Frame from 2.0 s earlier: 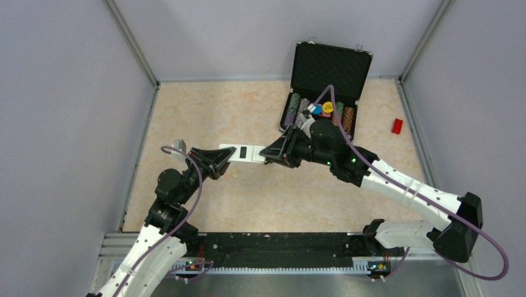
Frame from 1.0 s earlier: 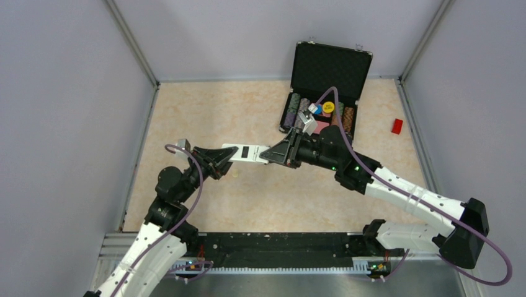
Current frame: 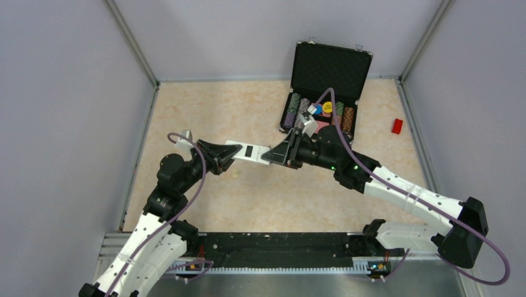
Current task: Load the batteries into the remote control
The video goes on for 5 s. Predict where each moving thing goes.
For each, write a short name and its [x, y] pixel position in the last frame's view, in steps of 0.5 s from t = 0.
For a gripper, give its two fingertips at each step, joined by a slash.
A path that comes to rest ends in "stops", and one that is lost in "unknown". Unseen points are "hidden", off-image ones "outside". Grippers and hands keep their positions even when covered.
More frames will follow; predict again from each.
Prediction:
white remote control: [248, 153] [250, 156] [251, 160] [252, 162] [252, 164] [249, 157] stops
white battery cover: [264, 155] [264, 159] [265, 164] [268, 167] [266, 160] [269, 153] [265, 155] stops
robot's left gripper: [242, 149]/[241, 146] [243, 152]/[244, 149] [244, 155]/[244, 152] [243, 157]/[244, 154] [244, 159]/[245, 156] [242, 153]/[242, 150] stops
robot's right gripper: [262, 157]/[266, 158] [263, 161]/[267, 163] [265, 165]/[268, 167] [267, 168]/[269, 169] [267, 159]/[267, 159] [269, 152]/[269, 152] [265, 154]/[265, 155] [264, 155]/[264, 155] stops

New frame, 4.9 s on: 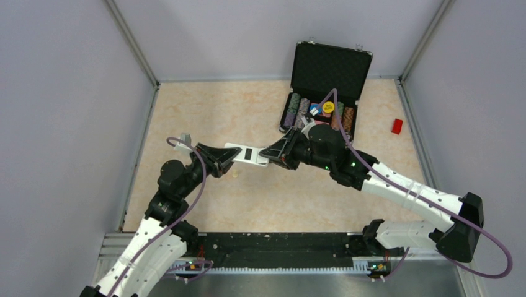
robot's right gripper: [260, 153]/[263, 156] [260, 153]/[265, 157] [262, 154]/[266, 158] [265, 157]/[269, 160] [266, 159]/[269, 161] [266, 159]/[267, 160] [270, 158]/[271, 158] [271, 152]/[271, 152] [269, 155]/[269, 156] stops

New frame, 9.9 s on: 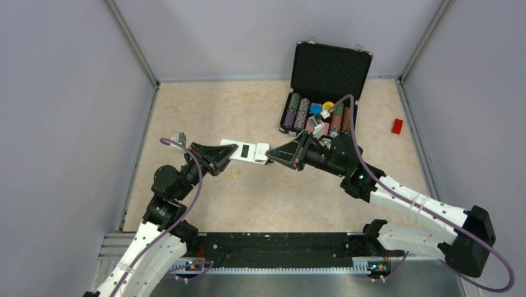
white battery cover: [262, 152] [261, 153] [261, 153] [261, 155] [262, 157] [264, 158] [264, 160] stops
robot's left gripper: [237, 147]/[237, 145] [237, 147]/[237, 145] [237, 147]/[236, 144] [238, 146]/[238, 144] [239, 146]/[240, 144] [241, 146]/[242, 144] [241, 146]/[243, 145] [242, 147]/[243, 146] [243, 148]/[245, 146] stops
robot's right gripper: [267, 152]/[267, 153] [267, 155]/[267, 155] [265, 154]/[266, 155] [265, 156]/[265, 156] [265, 159]/[266, 159] [266, 163]/[267, 163] [266, 164]/[267, 164] [265, 164]/[267, 165] stops

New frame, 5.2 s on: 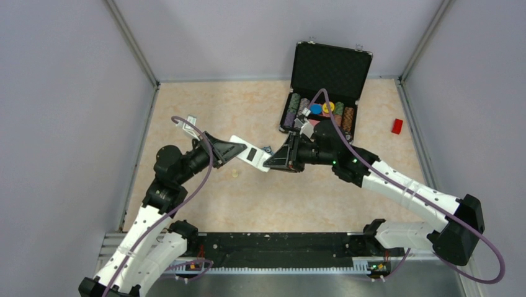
white remote control: [251, 153] [251, 149] [253, 149] [255, 156] [257, 165] [258, 168] [259, 168] [258, 166] [265, 162] hidden hidden
white battery cover: [264, 162] [265, 157] [266, 157] [267, 167] [269, 178] [267, 182] [266, 181] [266, 179] [271, 176] hidden hidden
robot's left gripper: [245, 147]/[246, 146] [246, 143]/[246, 141] [247, 143]/[247, 140] [250, 149]/[250, 147] [252, 157]/[253, 157] [254, 160]/[255, 160] [255, 159]/[256, 159] [255, 158]/[256, 158] [235, 154]/[249, 147] [215, 161]/[234, 151] [213, 163]/[232, 153]
robot's right gripper: [264, 164]/[266, 166] [262, 158]/[266, 160] [261, 154]/[265, 158] [271, 153]/[279, 152] [275, 175]/[280, 164] [269, 182]/[272, 174] [265, 179]/[267, 175] [264, 178]/[264, 177] [277, 172]/[278, 172] [323, 181]/[325, 180] [325, 182]/[327, 181]

